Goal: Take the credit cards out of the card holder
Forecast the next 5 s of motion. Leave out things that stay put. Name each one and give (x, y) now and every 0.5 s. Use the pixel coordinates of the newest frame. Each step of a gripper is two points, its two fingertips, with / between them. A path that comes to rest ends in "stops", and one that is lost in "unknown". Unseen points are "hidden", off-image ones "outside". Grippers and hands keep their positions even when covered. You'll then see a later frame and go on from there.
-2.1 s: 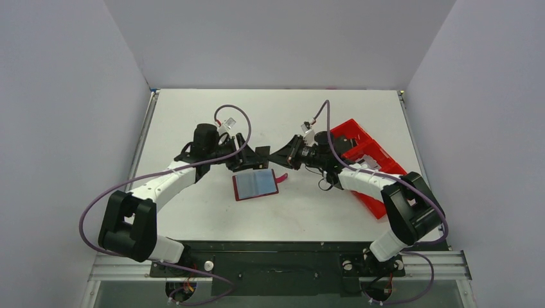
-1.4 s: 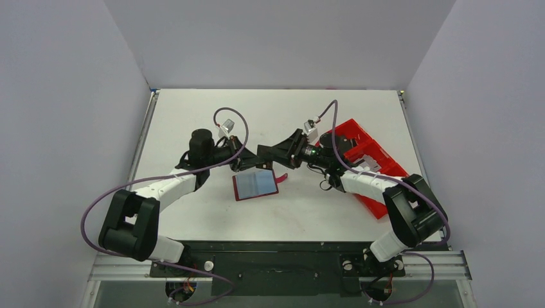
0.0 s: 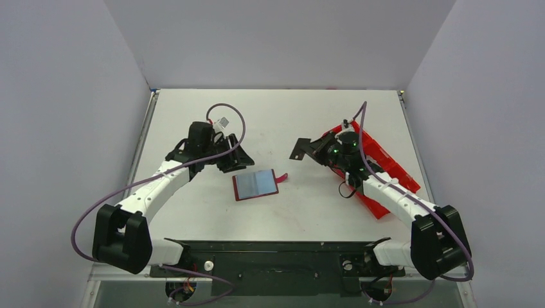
black credit card: (301, 149) (330, 146) (339, 146) stops
left gripper: (254, 163)/(246, 168) (249, 169)/(239, 173) (248, 171)/(238, 175) (248, 169)/(238, 173) (248, 168)/(238, 172) (231, 165)/(220, 171) (220, 167)/(209, 173) (217, 167)/(207, 174) (221, 169)/(210, 175) (228, 173)/(218, 179) (241, 179)/(231, 185)
right gripper: (307, 147)/(307, 151) (338, 147)/(338, 150) (344, 144)/(345, 149) (341, 139)/(342, 148) (331, 140)/(336, 153) (272, 159)/(279, 166) (244, 180)/(253, 181) (239, 187)/(248, 187) (241, 187)/(249, 187) (248, 185)/(255, 185) (250, 185)/(255, 185)

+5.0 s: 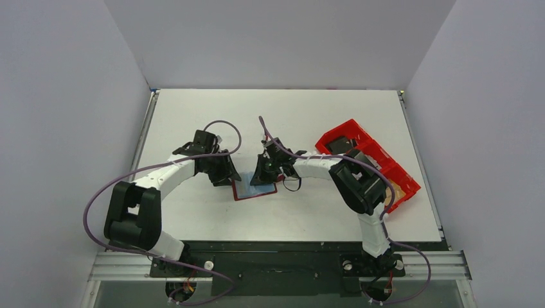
left gripper: (241, 180)/(232, 185) (246, 183)/(237, 187) (247, 185)/(241, 188) (248, 184)/(244, 185) (256, 182)/(250, 183) (269, 180)/(262, 183) (257, 176)/(248, 180) (242, 171)/(232, 177) (230, 168)/(218, 174) stops
right gripper: (250, 185)/(255, 185) (250, 185)/(255, 185) (249, 184)/(254, 185) (250, 180)/(258, 183) (260, 174)/(271, 178) (280, 168)/(289, 173) (269, 172)/(278, 176) (254, 178)/(264, 179) (243, 182)/(253, 182) stops

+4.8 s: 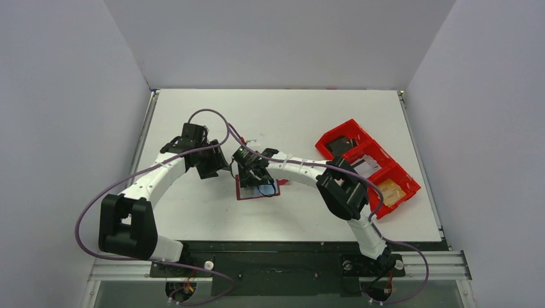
left gripper: (230, 169)/(218, 176) (233, 172)/(221, 178) (248, 180)/(238, 186) (248, 183)/(243, 186) (248, 184)/(244, 186) (251, 182)/(246, 183) (265, 177)/(257, 179) (276, 178)/(265, 182) (263, 173)/(251, 177) (246, 175)/(238, 179) (243, 182)/(239, 184)
right gripper: (241, 186)/(251, 185) (249, 184)/(255, 184) (252, 183)/(257, 183) (251, 184)/(256, 184) (250, 182)/(260, 184) (257, 172)/(269, 174) (271, 170)/(282, 173) (279, 173)/(290, 175) (270, 174)/(281, 177) (255, 178)/(266, 180) (251, 180)/(261, 182)

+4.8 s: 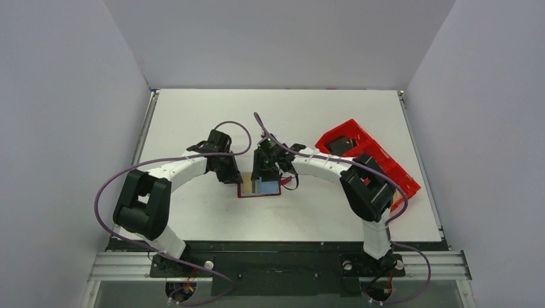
left gripper: (243, 180)/(238, 183) (243, 183)/(239, 185) (244, 185)/(239, 186) (244, 185)/(240, 186) (246, 184)/(243, 185) (252, 178)/(247, 180) (258, 172)/(250, 174) (253, 170)/(245, 174) (229, 162)/(221, 168) stops
right gripper: (251, 180)/(261, 181) (252, 181)/(260, 182) (255, 182)/(260, 183) (256, 182)/(261, 183) (257, 182)/(261, 183) (259, 181)/(263, 182) (262, 180)/(268, 181) (264, 176)/(274, 179) (239, 184)/(249, 182) (239, 186)/(251, 184) (240, 188)/(253, 185)

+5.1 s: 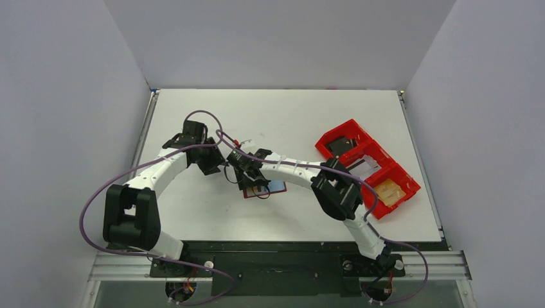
left gripper: (227, 165)/(220, 172) (232, 168)/(224, 174) (243, 174)/(235, 179) (244, 178)/(239, 182) (246, 180)/(242, 184) (248, 180)/(244, 183) (250, 181)/(246, 184) (249, 182)/(245, 185) (244, 182)/(239, 185) (240, 182)/(236, 185) (245, 186)/(241, 188)
right gripper: (240, 189)/(254, 185) (243, 187)/(256, 184) (246, 181)/(259, 182) (246, 179)/(259, 182) (247, 177)/(260, 181) (248, 176)/(262, 180) (250, 180)/(264, 184) (249, 181)/(264, 185) (248, 182)/(263, 186) (252, 181)/(263, 186) (257, 181)/(263, 185)

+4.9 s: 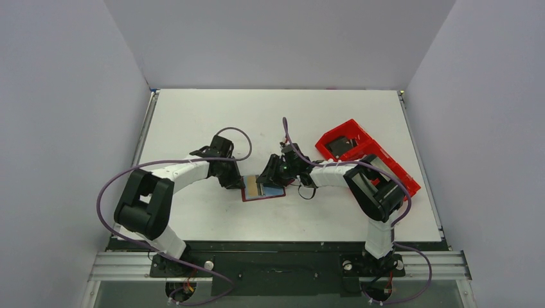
gold credit card: (253, 186) (254, 186) (255, 185) (256, 185) (258, 184) (263, 183) (268, 182) (271, 181) (272, 180) (273, 176) (273, 169)
left gripper: (244, 186)/(240, 188) (247, 185)/(244, 187) (249, 184)/(246, 186) (250, 184)/(246, 185) (249, 184)/(246, 185) (249, 184)/(246, 185) (247, 183)/(244, 185) (249, 174)/(244, 176) (255, 165)/(248, 168) (256, 161)/(248, 165) (262, 163)/(255, 167)
right gripper: (256, 181)/(263, 185) (259, 182)/(263, 185) (260, 183)/(264, 185) (262, 183)/(265, 185) (264, 183)/(266, 185) (269, 181)/(271, 183) (274, 178)/(275, 180) (276, 177)/(278, 179) (277, 175)/(279, 178) (278, 171)/(279, 175) (278, 165)/(280, 168)

